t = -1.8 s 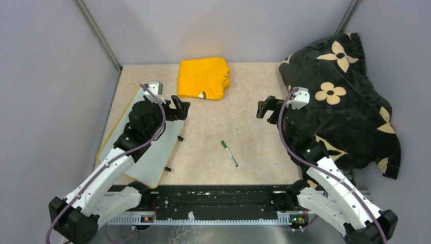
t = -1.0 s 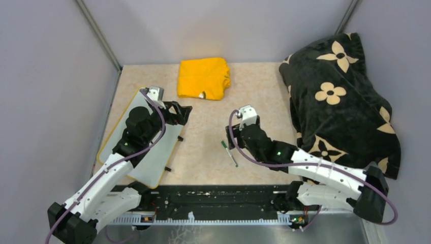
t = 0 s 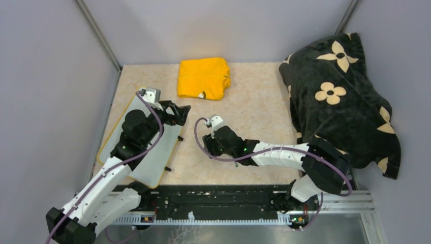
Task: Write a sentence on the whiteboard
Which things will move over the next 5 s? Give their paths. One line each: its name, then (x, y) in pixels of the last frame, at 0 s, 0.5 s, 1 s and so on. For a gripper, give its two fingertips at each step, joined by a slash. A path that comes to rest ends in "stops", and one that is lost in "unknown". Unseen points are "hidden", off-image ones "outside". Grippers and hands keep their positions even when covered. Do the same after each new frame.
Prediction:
yellow-framed whiteboard: (144, 137) (144, 137) (144, 137) (144, 137) (144, 137) (144, 135) (148, 131) (161, 124) (186, 113) (207, 106) (214, 107)
robot's left gripper: (172, 101)/(189, 105) (160, 95)/(179, 99) (154, 93)/(175, 99) (151, 95)/(172, 102) (151, 95)/(172, 102) (152, 96)/(173, 103) (152, 96)/(173, 104) (153, 97)/(174, 104) (154, 97)/(175, 104) stops
robot's right gripper: (205, 148)/(214, 142) (185, 147)/(193, 139) (181, 148)/(187, 140) (180, 145)/(185, 137) (179, 143)/(184, 136) (180, 140)/(181, 138) (183, 139)/(184, 138) (196, 137)/(197, 136) (216, 129)/(217, 129) (230, 135)/(232, 134) (237, 136)/(238, 136)

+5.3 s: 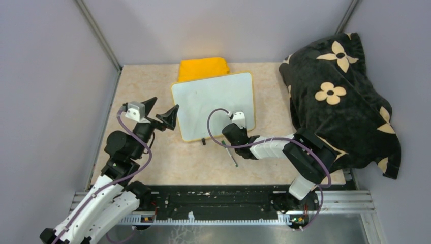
robot's right gripper: (237, 136)/(238, 136) (235, 137)/(240, 136) (236, 137)/(238, 137) (237, 137)/(239, 136) (236, 136)/(238, 136) (235, 137)/(237, 137) (234, 138)/(239, 138) (229, 145)/(238, 142) (229, 160)/(236, 156) (228, 158)/(234, 155) (229, 156)/(231, 155)

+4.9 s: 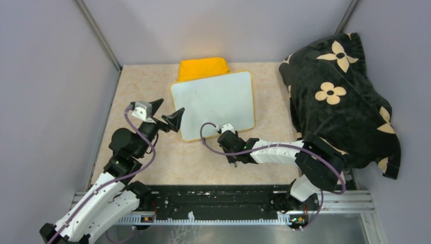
white marker pen: (230, 154) (231, 156) (232, 147) (230, 138) (224, 134) (219, 133) (217, 133) (215, 133) (213, 135) (210, 138) (207, 140)
green marker cap: hidden hidden (226, 136) (226, 125) (220, 119) (214, 119) (212, 119) (212, 119) (209, 121) (205, 123) (202, 125)
robot's left gripper: (164, 99)/(183, 107) (164, 99)/(184, 108) (170, 101)/(189, 109) (195, 105)/(205, 115) (211, 113)/(213, 123) (216, 118)/(215, 127) (216, 121)/(216, 125) (215, 122)/(215, 123) (212, 124)/(212, 124) (207, 127)/(207, 127) (205, 129)/(205, 129)
robot's right gripper: (229, 156)/(231, 155) (231, 157)/(232, 157) (235, 149)/(236, 149) (232, 139)/(233, 139) (224, 135)/(224, 134) (219, 135)/(219, 134) (217, 135)/(217, 134) (215, 136)/(216, 135) (210, 142)/(215, 132) (203, 139)/(206, 132) (200, 137)/(201, 133)

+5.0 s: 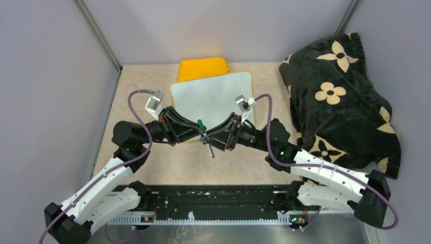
white marker pen: (207, 140) (208, 140) (210, 140) (220, 145) (237, 144) (242, 144) stops
green marker cap: (201, 125) (201, 125) (201, 125) (186, 119) (172, 129) hidden hidden hidden hidden (170, 149) (170, 149)
robot's left gripper: (205, 129)/(205, 129) (203, 127)/(203, 127) (203, 126)/(203, 126) (195, 115)/(195, 115) (173, 127)/(173, 127) (170, 146)/(170, 146) (170, 151)/(170, 151) (169, 150)/(171, 150) (169, 150)/(172, 149) (166, 148)/(173, 145) (172, 128)/(183, 124)
robot's right gripper: (200, 137)/(201, 134) (201, 136)/(201, 135) (203, 135)/(204, 135) (209, 141)/(209, 140) (235, 137)/(236, 137) (239, 138)/(240, 138) stops

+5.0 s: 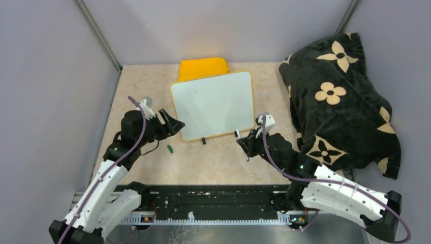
white marker pen: (242, 145) (238, 144) (232, 143) (225, 143) (218, 143) (214, 144) (213, 146) (210, 131) (207, 117) (206, 110) (207, 109)
robot's left gripper: (172, 127)/(184, 123) (184, 110)/(193, 108) (198, 107)/(203, 111) (207, 120)/(206, 132) (210, 127)/(208, 137) (210, 132)/(209, 135) (211, 135)/(211, 135) (209, 126)/(209, 126) (195, 105)/(195, 105) (193, 100)/(193, 100) (193, 99)/(193, 99)
robot's right gripper: (239, 139)/(240, 139) (233, 137)/(234, 137) (227, 136)/(228, 136) (217, 136)/(218, 136) (210, 137)/(211, 136) (207, 140)/(208, 139) (206, 141)/(207, 140) (208, 141)/(214, 133) (211, 126)/(217, 119) (205, 117)/(211, 112) (203, 111)/(206, 108)

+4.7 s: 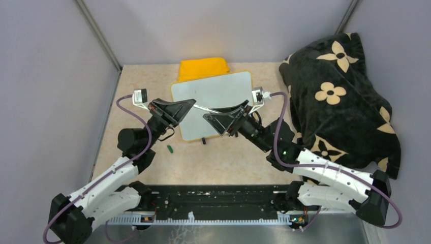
white marker pen: (207, 109) (207, 109) (207, 109) (207, 109) (207, 110) (207, 110) (207, 110) (226, 112) (246, 124) (253, 128) (253, 128)
robot's left gripper: (193, 99)/(193, 99) (193, 99)/(193, 99) (193, 99)/(193, 99) (194, 100)/(194, 100) (193, 101)/(193, 101) (193, 101)/(193, 101) (193, 101)/(193, 101) (189, 105)/(192, 107) (191, 124)/(204, 130) (196, 143)/(209, 146) (200, 144)/(208, 145)
robot's right gripper: (204, 114)/(209, 110) (202, 110)/(206, 107) (203, 109)/(205, 107) (203, 108)/(206, 106) (204, 108)/(205, 107) (204, 108)/(205, 107) (204, 108)/(204, 107) (221, 110)/(222, 109) (242, 120)/(243, 119) (251, 125)/(252, 124) (250, 125)/(252, 124)

